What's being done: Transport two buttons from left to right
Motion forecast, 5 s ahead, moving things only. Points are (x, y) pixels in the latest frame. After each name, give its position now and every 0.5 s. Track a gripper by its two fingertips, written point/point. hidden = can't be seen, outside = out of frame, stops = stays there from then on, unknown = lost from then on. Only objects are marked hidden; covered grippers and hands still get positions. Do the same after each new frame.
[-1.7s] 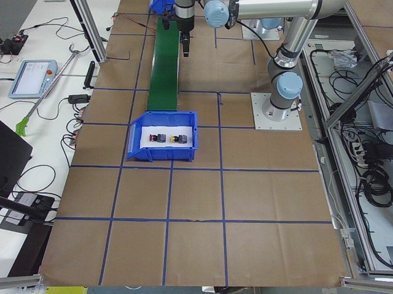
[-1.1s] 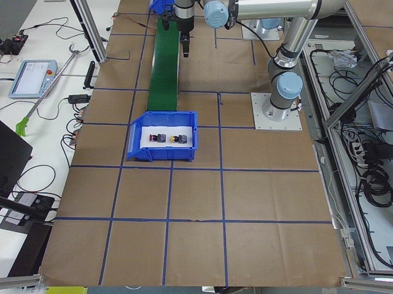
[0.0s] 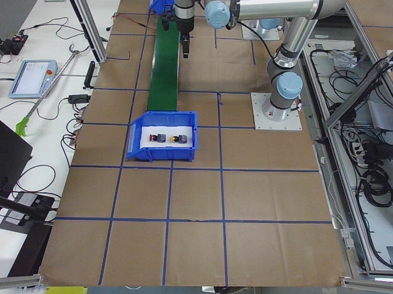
yellow push button: (179, 139) (179, 139) (179, 139) (179, 139) (179, 139) (179, 139) (179, 139) (178, 138) (177, 137) (176, 137) (170, 127)
robot's left gripper: (186, 58)/(185, 45) (183, 71)/(183, 57) (185, 102)/(185, 86) (181, 124)/(181, 107) (175, 136)/(175, 120) (178, 141)/(179, 126) (178, 145)/(179, 130) (178, 147)/(179, 132) (178, 145)/(179, 135) (175, 142)/(175, 135) (171, 134)/(171, 127)

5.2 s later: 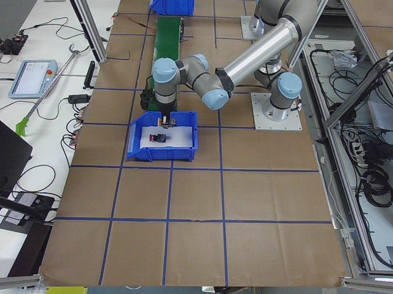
yellow push button: (166, 122) (161, 102) (158, 89) (160, 91) (161, 91) (161, 88) (161, 85) hidden hidden hidden hidden
robot's left gripper: (166, 127)/(167, 121) (156, 102)/(157, 96) (158, 92)/(159, 87) (160, 96)/(161, 90) (158, 95)/(159, 85) (152, 84)/(155, 71) (149, 81)/(152, 68) (148, 107)/(151, 91) (151, 125)/(154, 109) (152, 135)/(155, 120) (155, 141)/(158, 126)

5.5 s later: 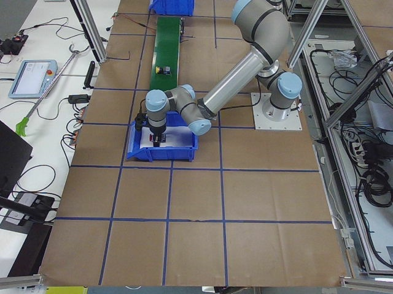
yellow push button: (163, 70) (163, 68) (163, 65) (163, 62) (164, 60) (164, 57) (164, 55) (165, 53) hidden hidden hidden
red push button: (158, 138) (157, 135) (155, 132) (155, 121) (156, 101) (157, 80) (160, 79) (161, 83) (162, 92) stops
robot's left gripper: (158, 148)/(160, 133) (158, 147)/(160, 134) (156, 142)/(157, 135) (156, 130)/(157, 123) (156, 111)/(158, 104) (157, 86)/(159, 80) (160, 82)/(162, 76) (163, 89)/(165, 84) (163, 98)/(165, 93) (164, 100)/(166, 95) (162, 100)/(165, 91)

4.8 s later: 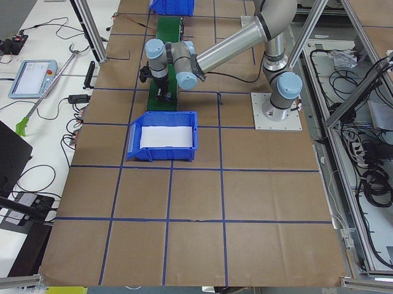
yellow push button: hidden hidden hidden (166, 38) (166, 36) (166, 34) (166, 32) (166, 30) hidden hidden hidden
red push button: (163, 96) (164, 93) (164, 91) (164, 88) (164, 85) (165, 82) (165, 79) (165, 76) (165, 73) (166, 70) (166, 68)
robot's left gripper: (164, 100)/(166, 94) (158, 96)/(162, 83) (166, 75)/(169, 62) (179, 61)/(181, 48) (183, 59)/(185, 46) stops
robot's right gripper: outside outside outside outside (169, 1)/outside (164, 9)/(165, 2) (162, 22)/(163, 14) (163, 30)/(164, 22) (166, 29)/(168, 21) (170, 29)/(171, 24) (167, 17)/(167, 14)

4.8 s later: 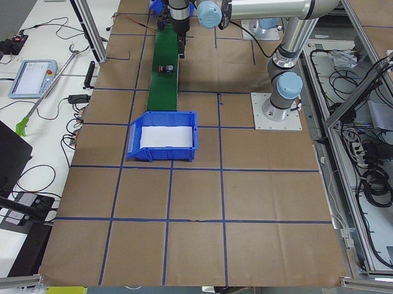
red push button: (166, 69) (166, 66) (166, 64) (167, 62) (167, 59) (167, 57) (167, 55) (167, 53) (167, 50) (167, 48) (168, 46)
robot's right gripper: (169, 23)/(169, 19) (164, 1)/outside outside outside outside (185, 3)/(186, 0) (184, 1)/outside outside outside outside outside

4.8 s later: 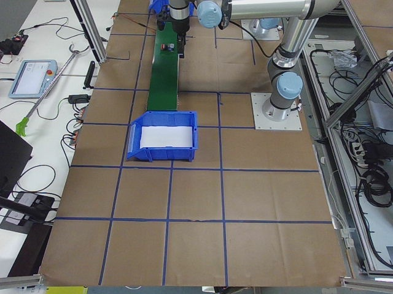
red push button: (168, 47) (168, 45) (168, 43) (168, 41) (168, 40) (168, 38) (168, 36) (169, 34) (169, 32) (169, 30) hidden
robot's right gripper: outside (161, 4)/outside (161, 13)/(162, 4) (161, 17)/(163, 9) (162, 22)/(164, 14) (162, 24)/(164, 16) (162, 23)/(165, 16) (167, 28)/(169, 20) (169, 32)/(171, 24) (167, 33)/(169, 26) (169, 29)/(170, 24)

